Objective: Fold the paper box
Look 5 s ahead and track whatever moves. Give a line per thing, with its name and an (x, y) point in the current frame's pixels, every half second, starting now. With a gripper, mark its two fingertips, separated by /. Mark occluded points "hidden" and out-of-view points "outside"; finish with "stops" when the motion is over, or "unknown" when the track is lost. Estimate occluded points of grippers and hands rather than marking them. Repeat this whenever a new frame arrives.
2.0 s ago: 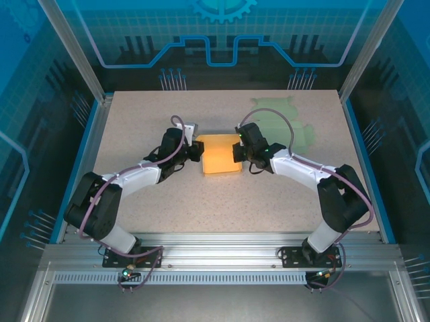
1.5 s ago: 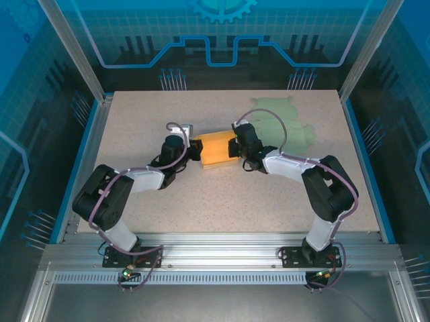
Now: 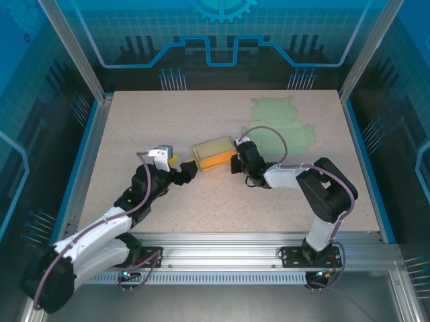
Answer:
orange paper box: (215, 154) (215, 153) (215, 153) (216, 153) (216, 152) (215, 152) (212, 149) (209, 147) (207, 146) (208, 148) (212, 153)
robot's left gripper: (177, 156)/(195, 160) (202, 133)/(215, 135) (212, 148)/(218, 148) (211, 149)/(216, 148) (211, 146)/(220, 144) (200, 135)/(212, 134) (190, 149)/(197, 148) (189, 143)/(189, 143) (189, 141)/(189, 141) (183, 145)/(191, 142) (211, 151)/(221, 173)
robot's right gripper: (235, 157)/(236, 157) (235, 157)/(235, 157) (235, 158)/(235, 158) (233, 164)/(243, 161) (232, 148)/(245, 146) (227, 152)/(239, 153) (226, 152)/(237, 153) (223, 151)/(234, 153) (219, 144)/(227, 148) (217, 144)/(221, 148) (229, 150)/(233, 156)

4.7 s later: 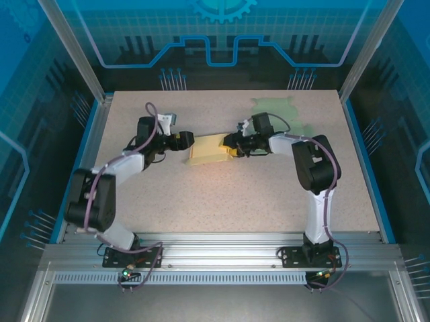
orange paper box: (209, 149) (214, 156) (220, 164) (220, 165) (221, 168) (221, 168) (221, 170) (219, 163) (210, 161) (207, 160) (207, 158)
robot's left gripper: (180, 137)/(194, 137) (214, 157)/(221, 182) (210, 164)/(213, 186) (206, 165)/(209, 177) (207, 158)/(210, 171) (210, 168)/(213, 184) (214, 173)/(215, 188) (214, 173)/(214, 177) (205, 171)/(206, 174) (202, 169)/(203, 171) (201, 165)/(201, 168)
robot's right gripper: (221, 146)/(225, 151) (230, 157)/(235, 163) (230, 160)/(235, 167) (230, 159)/(235, 167) (237, 152)/(245, 165) (238, 153)/(247, 165) (236, 158)/(246, 171) (235, 161)/(244, 173) (226, 155)/(235, 167) (217, 151)/(224, 162) (213, 152)/(219, 160)

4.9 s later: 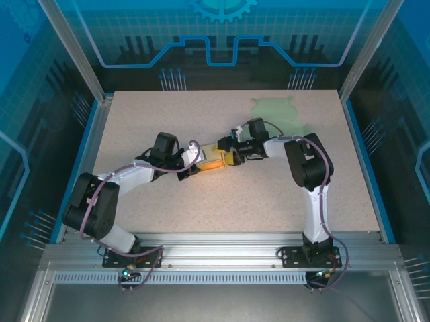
orange paper box: (207, 158) (206, 159) (205, 162) (210, 165) (215, 167) (219, 164) (218, 170) stops
robot's left gripper: (201, 165)/(201, 167) (196, 162)/(201, 177) (200, 160)/(204, 184) (198, 161)/(200, 179) (201, 165)/(202, 174) (205, 162)/(206, 169) (205, 174)/(207, 180) (206, 172)/(207, 179) (205, 170)/(207, 178) stops
robot's right gripper: (213, 151)/(220, 160) (210, 155)/(214, 160) (213, 157)/(216, 163) (221, 160)/(224, 167) (223, 160)/(228, 170) (240, 150)/(247, 163) (239, 152)/(248, 151) (233, 157)/(239, 155) (235, 156)/(236, 156) stops

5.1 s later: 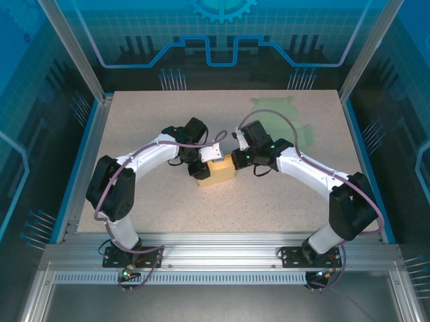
robot's left gripper: (205, 167)/(207, 176) (204, 163)/(208, 177) (199, 157)/(206, 173) (188, 164)/(194, 175) (191, 160)/(195, 165) (196, 160)/(197, 161) (196, 162)/(198, 164) (193, 163)/(197, 166) (195, 165)/(195, 166) stops

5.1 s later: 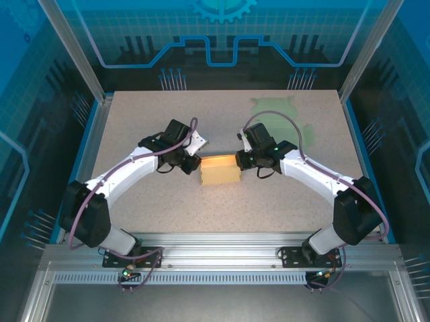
orange paper box: (220, 170) (222, 171) (223, 166) (224, 167) (223, 169) (220, 172) (218, 172) (218, 173) (219, 170) (223, 166) (228, 164)
robot's left gripper: (198, 164)/(198, 164) (199, 167)/(199, 167) (200, 161)/(201, 162) (201, 162)/(203, 163) (201, 166)/(202, 166) (200, 166)/(202, 166) (199, 164)/(201, 164) (198, 165)/(198, 165) (201, 160)/(201, 160) (206, 155)/(206, 155) (210, 162)/(210, 162)
robot's right gripper: (239, 160)/(241, 159) (240, 159)/(243, 159) (244, 156)/(244, 156) (244, 155)/(245, 155) (244, 157)/(244, 157) (241, 163)/(242, 162) (240, 163)/(240, 163) (238, 165)/(238, 164) (242, 159)/(243, 158) (245, 158)/(246, 158) (245, 156)/(249, 154)

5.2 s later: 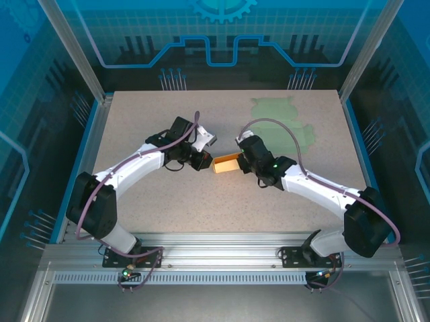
orange paper box: (230, 162) (231, 160) (231, 157) (229, 152) (226, 149) stops
robot's left gripper: (211, 162)/(211, 162) (211, 159)/(211, 159) (211, 159)/(212, 159) (210, 154)/(210, 154) (208, 151)/(208, 151) (206, 148)/(207, 148) (210, 147)/(210, 147) (209, 151)/(210, 151) (208, 153)/(209, 153) (208, 153)/(208, 153) (204, 148)/(209, 148)
robot's right gripper: (244, 155)/(249, 153) (245, 157)/(252, 155) (245, 159)/(254, 156) (241, 152)/(252, 149) (236, 143)/(246, 140) (235, 141)/(244, 138) (234, 139)/(243, 137) (234, 139)/(242, 137) (233, 142)/(244, 139) (234, 142)/(246, 138) (244, 136)/(254, 133)

